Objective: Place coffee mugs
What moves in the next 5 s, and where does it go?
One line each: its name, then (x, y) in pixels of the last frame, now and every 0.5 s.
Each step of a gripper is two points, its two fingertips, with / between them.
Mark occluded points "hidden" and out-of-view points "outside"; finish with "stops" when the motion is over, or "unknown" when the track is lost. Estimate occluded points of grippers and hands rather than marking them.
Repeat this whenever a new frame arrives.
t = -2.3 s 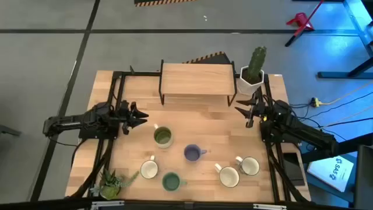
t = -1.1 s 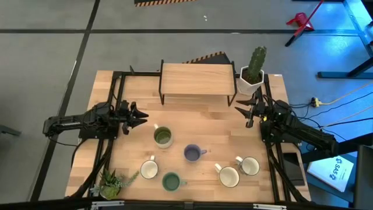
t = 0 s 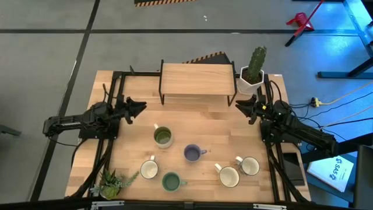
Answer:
robot's left gripper: (146, 103)/(146, 106) (144, 101)/(144, 103) (141, 98)/(139, 100) (124, 84)/(121, 87) (137, 94)/(135, 98) (136, 93)/(133, 97) stops
robot's right gripper: (235, 105)/(236, 101) (236, 103)/(236, 100) (247, 100)/(246, 96) (258, 93)/(258, 87) (253, 119)/(253, 111) (242, 118)/(237, 111) (229, 166)/(225, 157) (227, 162)/(224, 153) (227, 170)/(224, 161) (227, 172)/(225, 164) (224, 163)/(224, 163)

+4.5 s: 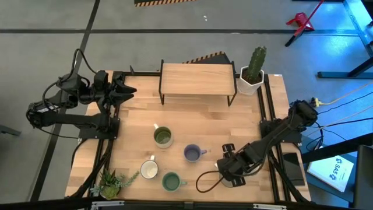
yellow mug with white interior: (228, 176) (226, 173) (222, 137) (217, 101) (223, 81) (221, 78) (220, 78) (219, 78) (216, 78) (204, 77) (193, 77)
robot's left gripper: (136, 91)/(134, 95) (136, 91)/(134, 95) (136, 91)/(134, 95) (136, 91)/(134, 95) (136, 87)/(135, 91) (136, 84)/(135, 88) stops
robot's right gripper: (227, 172)/(225, 164) (224, 163)/(224, 163) (223, 138)/(223, 138) (216, 94)/(216, 94) (226, 72)/(226, 72) (222, 71)/(223, 69) (222, 61)/(224, 56) (241, 75)/(243, 71) (225, 81)/(226, 79) (211, 84)/(212, 81) (202, 81)/(203, 79)

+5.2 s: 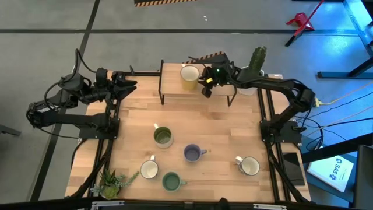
yellow mug with white interior: (189, 77) (186, 78) (186, 78) (182, 76) (177, 76) (171, 75) (171, 74) (170, 73) (170, 72) stops
robot's right gripper: (198, 82)/(199, 79) (199, 79)/(200, 77) (198, 81)/(199, 79) (191, 83)/(192, 80) (184, 84)/(185, 81) (180, 79)/(181, 76) (181, 83)/(182, 80) (175, 91)/(176, 88) (176, 80)/(177, 77) (174, 85)/(174, 82) (170, 86)/(170, 83)

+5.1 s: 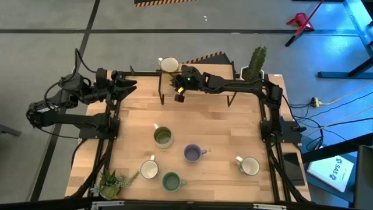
blue and white patterned mug: (248, 166) (248, 166) (248, 166) (248, 166) (248, 166) (248, 165) (247, 165) (242, 161) (224, 114) (219, 75) (223, 69)
robot's right gripper: (170, 84)/(171, 81) (174, 77)/(174, 74) (174, 77)/(175, 74) (203, 100)/(203, 97) (241, 128)/(242, 124) (251, 160)/(253, 151) (249, 162)/(250, 154) (243, 156)/(243, 156) (227, 110)/(227, 110) (223, 71)/(223, 71) (226, 64)/(226, 64)

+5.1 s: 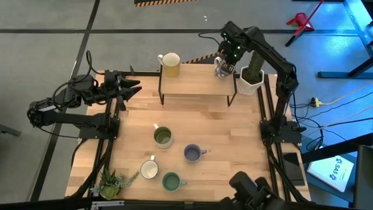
blue and white patterned mug: (223, 68) (224, 66) (223, 65) (223, 66) (222, 67) (221, 67) (220, 67) (213, 66) (205, 66) (200, 65) (200, 65)
robot's right gripper: (228, 63)/(228, 63) (230, 62)/(230, 62) (228, 61)/(228, 60) (227, 62)/(229, 58) (225, 52)/(227, 48) (237, 62)/(237, 62) (232, 68)/(232, 68) (223, 66)/(223, 66) (212, 66)/(212, 66) (210, 59)/(210, 59) (206, 70)/(206, 70)

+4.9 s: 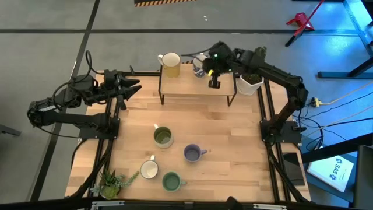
white mug with green interior: (163, 136) (163, 136) (163, 136) (163, 136) (163, 136) (163, 136) (163, 136) (168, 137) (178, 129) (196, 109) (213, 88)
robot's left gripper: (140, 82)/(142, 86) (140, 82)/(142, 86) (140, 82)/(142, 86) (141, 84)/(142, 88) (141, 85)/(142, 89) (141, 86)/(142, 91) stops
robot's right gripper: (206, 69)/(206, 69) (206, 72)/(206, 72) (205, 69)/(205, 69) (189, 90)/(189, 90) (172, 119)/(171, 113) (165, 131)/(164, 122) (165, 132)/(165, 123) (170, 130)/(170, 124) (174, 127)/(174, 127) (183, 109)/(183, 109) (218, 80)/(218, 80)

